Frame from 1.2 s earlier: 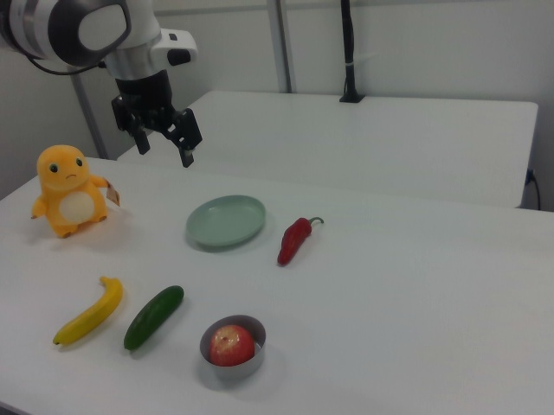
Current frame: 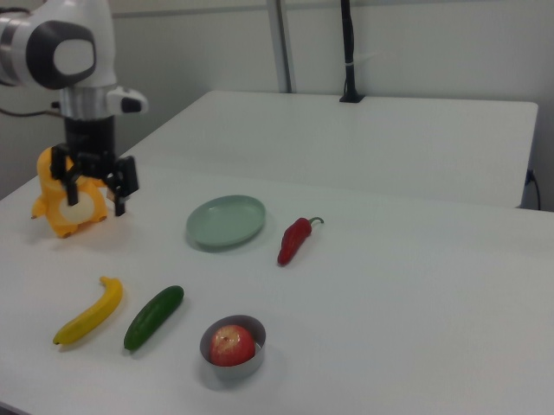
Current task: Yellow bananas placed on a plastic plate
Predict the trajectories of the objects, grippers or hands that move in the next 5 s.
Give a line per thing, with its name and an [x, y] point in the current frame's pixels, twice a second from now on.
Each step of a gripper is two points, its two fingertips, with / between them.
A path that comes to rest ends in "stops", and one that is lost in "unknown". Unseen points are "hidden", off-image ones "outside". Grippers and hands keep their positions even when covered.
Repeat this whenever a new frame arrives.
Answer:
yellow banana: [94, 315] [94, 315] [94, 315] [94, 315] [94, 315] [94, 315] [95, 314] [97, 314] [99, 308] [106, 286] [142, 250]
gripper: [120, 216]/[77, 206] [98, 260]/[55, 253] [125, 272]/[84, 266] [135, 274]/[97, 267] [131, 287]/[93, 282] [137, 291]/[100, 289] [135, 293]/[102, 293] [133, 297]/[109, 298] [128, 298]/[115, 299] [133, 278]/[120, 278] [159, 221]/[146, 221]

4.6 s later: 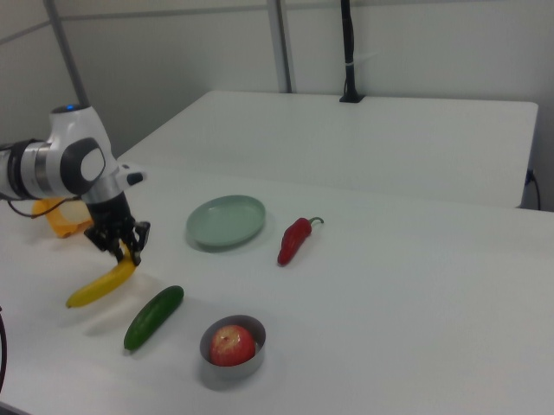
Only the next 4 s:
yellow banana: [107, 280] [153, 240] [196, 206] [219, 210] [223, 216] [228, 221] stops
gripper: [137, 267]/[124, 267] [170, 206]/[157, 206] [221, 187]/[209, 185] [244, 193]/[232, 191] [250, 197]/[231, 195] [254, 192]/[222, 188] [242, 156]/[208, 154] [188, 155]/[154, 146] [167, 170]/[132, 157]

